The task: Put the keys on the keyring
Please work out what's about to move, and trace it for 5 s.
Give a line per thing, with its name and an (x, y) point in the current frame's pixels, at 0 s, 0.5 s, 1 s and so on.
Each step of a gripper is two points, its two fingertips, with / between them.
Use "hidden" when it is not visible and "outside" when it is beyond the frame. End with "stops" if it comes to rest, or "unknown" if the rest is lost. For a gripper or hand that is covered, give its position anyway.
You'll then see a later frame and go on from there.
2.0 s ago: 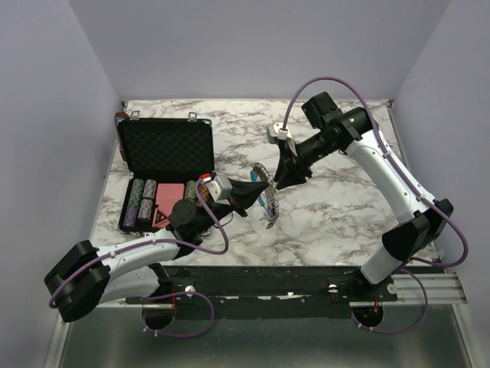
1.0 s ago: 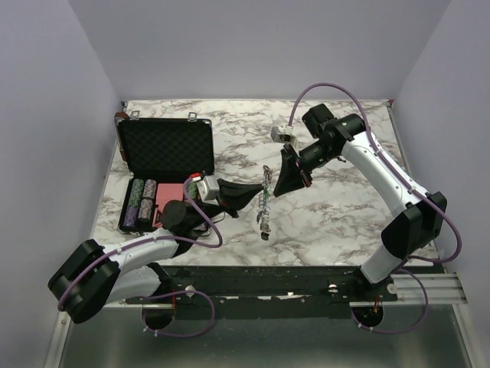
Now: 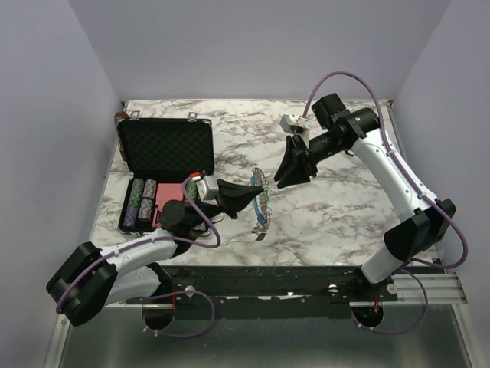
metal keyring holder with blue handle: (261, 201) (263, 199) (266, 196) (266, 197) (271, 202) (272, 198) (275, 200) (274, 200) (273, 200) (266, 206) (263, 205)
robot's left gripper: (263, 187)/(263, 187) (264, 184)/(264, 184) (265, 183)/(265, 183) (264, 182)/(264, 182) (259, 179)/(265, 195) (271, 193)/(274, 203) (272, 187)/(275, 196) (276, 189)/(276, 189) (275, 188)/(275, 188) (268, 193)/(268, 193) (266, 192)/(266, 192)
robot's right gripper: (277, 186)/(274, 180) (273, 191)/(271, 185) (267, 190)/(265, 186) (266, 186)/(266, 186) (273, 193)/(273, 193) (276, 190)/(276, 190) (276, 190)/(276, 190) (276, 190)/(276, 190) (277, 192)/(276, 190) (272, 198)/(271, 194) (269, 195)/(269, 195)

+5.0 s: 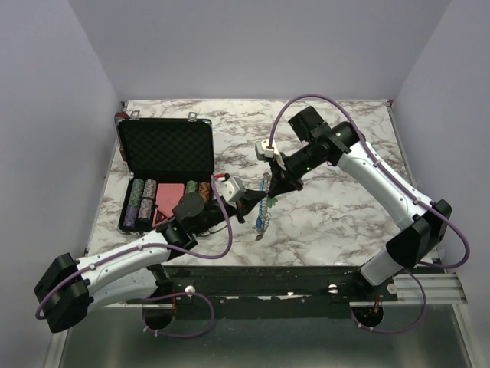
metal keyring holder with blue handle: (263, 205) (271, 208) (272, 206) (269, 205) (269, 209) (266, 212) (263, 205) (259, 208) (264, 208) (269, 216) (272, 218)
robot's left gripper: (266, 192)/(266, 192) (268, 186)/(271, 195) (271, 194)/(274, 204) (273, 193)/(275, 201) (273, 194)/(273, 194) (267, 199)/(267, 199) (266, 193)/(266, 193) (263, 191)/(263, 191) (264, 189)/(267, 194) (266, 193)/(268, 202) (269, 198)/(270, 202)

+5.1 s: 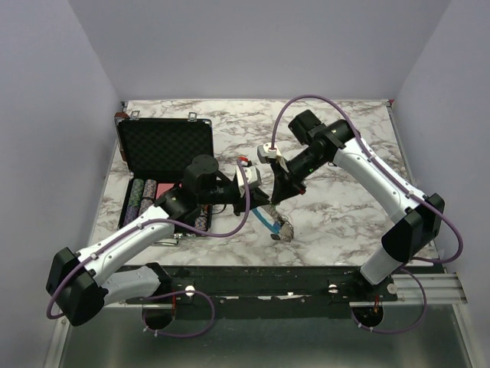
metal keyring holder with blue handle: (273, 219) (273, 219) (267, 215) (260, 208) (257, 206) (258, 209) (260, 212) (260, 211) (260, 211) (258, 210) (260, 206)
robot's left gripper: (270, 199)/(270, 202) (270, 200)/(270, 200) (264, 201)/(264, 201) (262, 192)/(262, 192) (261, 192)/(261, 192) (264, 198)/(264, 198) (264, 199)/(264, 199) (265, 198)/(265, 198) (263, 197)/(263, 197) (261, 199)/(261, 199) (261, 191)/(261, 191)

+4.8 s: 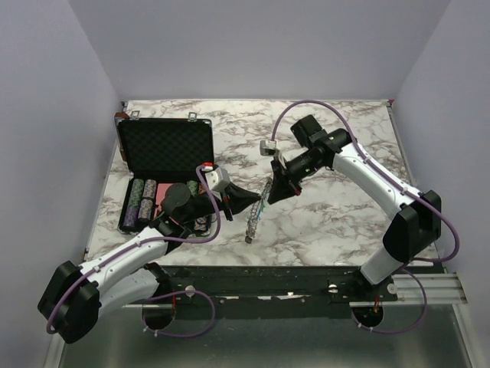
metal keyring holder with blue handle: (259, 209) (260, 204) (260, 204) (260, 205) (260, 207) (261, 210) (265, 212) (267, 216) stops
robot's left gripper: (261, 196)/(261, 196) (260, 192)/(260, 192) (261, 192)/(261, 192) (262, 192)/(262, 192) (262, 191)/(262, 191) (262, 193)/(264, 199) (261, 190)/(264, 200) (268, 199)/(270, 207) (269, 198)/(270, 204) stops
robot's right gripper: (269, 201)/(269, 201) (270, 202)/(269, 200) (272, 198)/(269, 191) (265, 197)/(263, 191) (262, 193)/(262, 193) (264, 196)/(264, 196) (270, 199)/(270, 199) stops

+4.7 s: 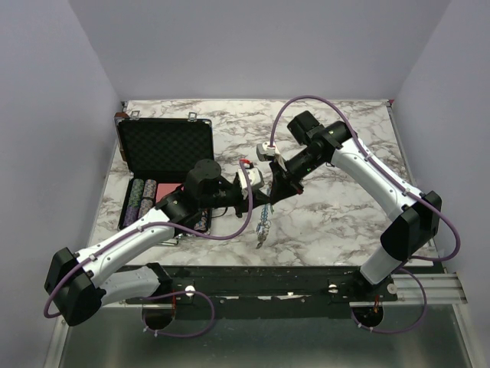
metal keyring holder with blue handle: (265, 215) (264, 216) (262, 217) (261, 214) (260, 210) (258, 207) stops
robot's left gripper: (270, 200)/(270, 200) (269, 199)/(269, 199) (263, 203)/(263, 203) (262, 200)/(262, 200) (260, 195)/(260, 195) stops
robot's right gripper: (270, 202)/(270, 202) (269, 202)/(269, 201) (267, 208)/(265, 204) (267, 206)/(265, 202) (266, 203)/(266, 203) (266, 203)/(266, 203) (267, 204)/(265, 200) (268, 198)/(265, 193) (266, 198)/(265, 194) (264, 194)/(264, 194) (262, 196)/(262, 196)

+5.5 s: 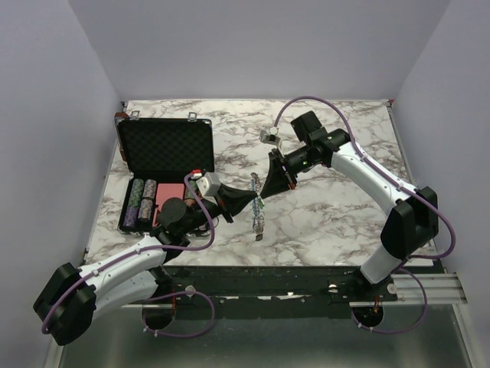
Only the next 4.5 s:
metal keyring holder with blue handle: (257, 205) (257, 210) (256, 213) (256, 210) (261, 197) (288, 144) (289, 151) (287, 159) (291, 159) (295, 159)
robot's left gripper: (258, 193)/(258, 193) (260, 197)/(260, 197) (257, 197)/(257, 197) (256, 197)/(256, 197) (262, 183)/(262, 183) (289, 124)/(289, 124) (291, 137)/(291, 137) (269, 137)/(282, 140) (227, 140)/(250, 154) (195, 180)/(218, 194)
robot's right gripper: (261, 195)/(261, 195) (262, 195)/(262, 195) (263, 194)/(263, 194) (264, 196)/(263, 193) (291, 175)/(292, 168) (321, 167)/(326, 161) (324, 171)/(329, 164) (325, 174)/(331, 166) (331, 167)/(339, 159) (337, 145)/(351, 139)

